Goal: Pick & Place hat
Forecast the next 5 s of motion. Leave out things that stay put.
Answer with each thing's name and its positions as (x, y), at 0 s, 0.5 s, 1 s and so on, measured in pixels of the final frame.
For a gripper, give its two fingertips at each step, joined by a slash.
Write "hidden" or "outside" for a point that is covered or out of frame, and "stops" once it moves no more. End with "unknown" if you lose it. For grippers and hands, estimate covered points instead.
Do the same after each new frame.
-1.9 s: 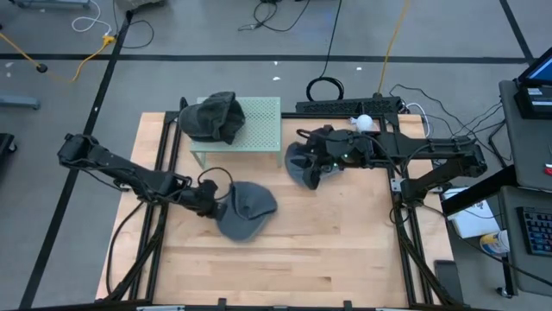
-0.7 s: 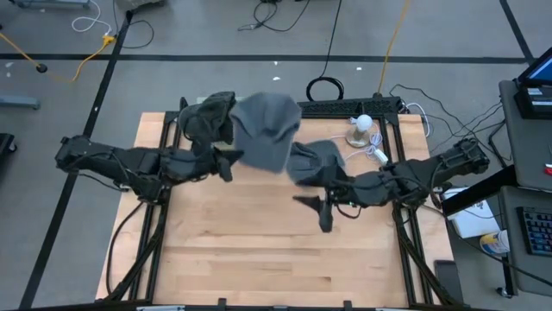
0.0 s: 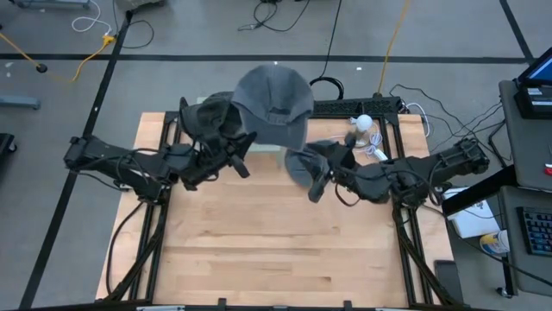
blue-gray baseball cap: (273, 105) (288, 103) (290, 103) (302, 94) (315, 86) (321, 79) (322, 77) (310, 87) (309, 101) (308, 115) (308, 135)
robot's left gripper: (255, 131)/(256, 131) (265, 129)/(266, 129) (267, 129)/(268, 129) (266, 131)/(270, 136) (272, 133)/(274, 137) (275, 121)/(275, 127) (283, 125)/(283, 133) (281, 121)/(281, 130) (279, 120)/(279, 120) (272, 129)/(272, 129) (263, 157)/(262, 158)
robot's right gripper: (298, 156)/(306, 145) (298, 142)/(306, 133) (300, 140)/(304, 135) (304, 136)/(304, 136) (319, 124)/(319, 123) (318, 117)/(318, 117) (310, 118)/(310, 118) (300, 125)/(301, 125) (299, 133)/(302, 129) (329, 158)/(336, 142) (358, 168)/(357, 152)

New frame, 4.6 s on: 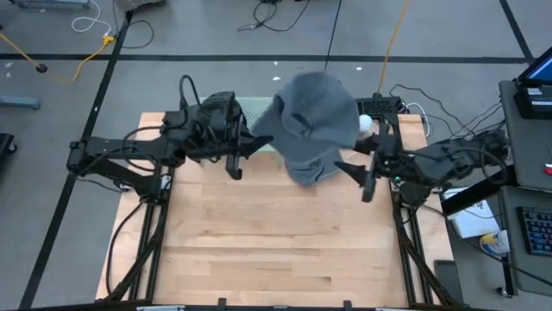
blue-gray baseball cap: (308, 117) (308, 139) (307, 161) (307, 167) (307, 168) (318, 165) (352, 154) (337, 142) (320, 125) (309, 107) (283, 106)
robot's left gripper: (271, 135)/(271, 135) (261, 161)/(261, 162) (267, 163)/(267, 164) (270, 165)/(270, 166) (270, 166)/(270, 166) (270, 166)/(270, 167) (270, 166)/(269, 171) (269, 159)/(269, 160) (233, 138)/(231, 142) (217, 144)/(214, 148) (218, 148)/(215, 151)
robot's right gripper: (334, 162)/(339, 145) (363, 166)/(361, 151) (352, 165)/(350, 152) (335, 157)/(337, 145) (337, 163)/(337, 156) (346, 153)/(345, 152) (360, 141)/(360, 140) (347, 129)/(348, 127) (324, 111)/(325, 110) (311, 89)/(312, 88) (285, 92)/(287, 91)

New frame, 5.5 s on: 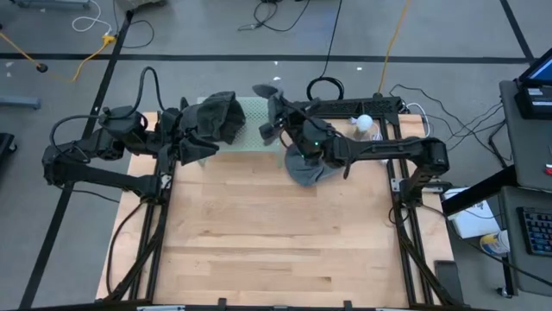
blue-gray baseball cap: (276, 111) (267, 113) (259, 116) (260, 118) (260, 119) (257, 117) (257, 118) (259, 121) stops
robot's right gripper: (276, 95)/(277, 94) (262, 100)/(263, 99) (255, 100)/(256, 100) (250, 104)/(251, 104) (246, 108)/(247, 108) (244, 104)/(245, 104) (243, 104)/(244, 104) (235, 116)/(236, 115) (230, 123)/(236, 116) (240, 118)/(247, 111) (283, 103)/(290, 99)

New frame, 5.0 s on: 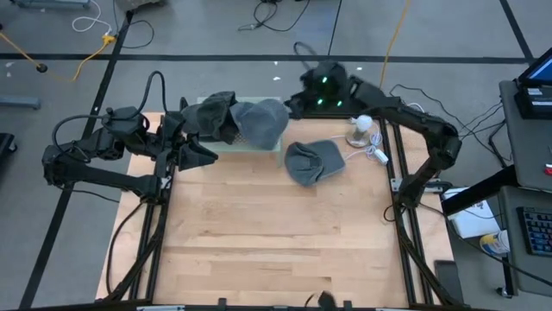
blue-gray baseball cap: (260, 123) (260, 123) (260, 123) (259, 123) (257, 126) (255, 129) (260, 124) (273, 117) (267, 117) stops
robot's left gripper: (217, 157)/(214, 161) (217, 157)/(214, 161) (217, 157)/(214, 161) (217, 157)/(214, 160) (217, 157)/(214, 160) (217, 157)/(214, 161) (218, 155)/(215, 159) (220, 146)/(218, 150) stops
robot's right gripper: (283, 103)/(290, 99) (299, 93)/(303, 92) (293, 99)/(296, 99) (282, 109)/(284, 108) (283, 111)/(283, 112) (281, 115)/(281, 115) (289, 106)/(289, 106) (301, 105)/(301, 105) (296, 113)/(296, 113) (299, 126)/(299, 126) (296, 122)/(296, 122)

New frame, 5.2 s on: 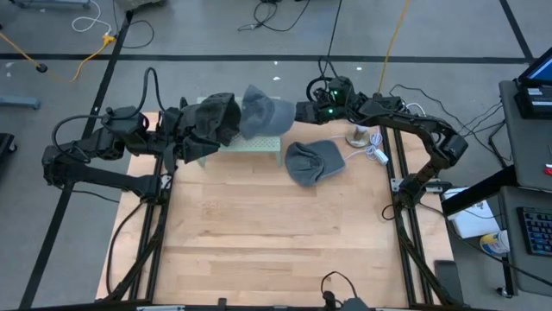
robot's right gripper: (294, 119)/(294, 119) (294, 122)/(294, 122) (293, 120)/(295, 121) (294, 114)/(298, 115) (287, 112)/(289, 113) (286, 112)/(286, 112) (291, 109)/(291, 109) (289, 106)/(289, 106) (285, 107)/(285, 107) (278, 115)/(278, 115) (282, 123)/(283, 124)

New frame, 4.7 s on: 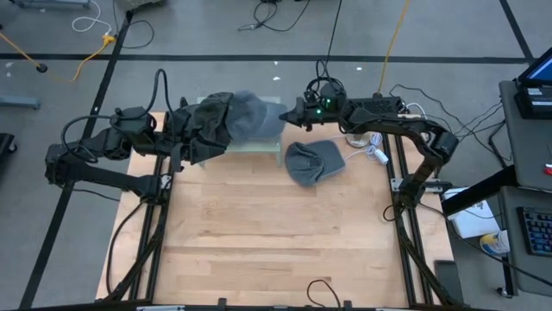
robot's right gripper: (279, 117)/(279, 117) (281, 122)/(284, 124) (283, 122)/(289, 126) (288, 123)/(292, 128) (300, 126)/(300, 131) (307, 135)/(309, 134) (325, 166)/(330, 155) (332, 184)/(332, 168) (335, 186)/(335, 171) (334, 173)/(335, 161) (332, 171)/(332, 171)

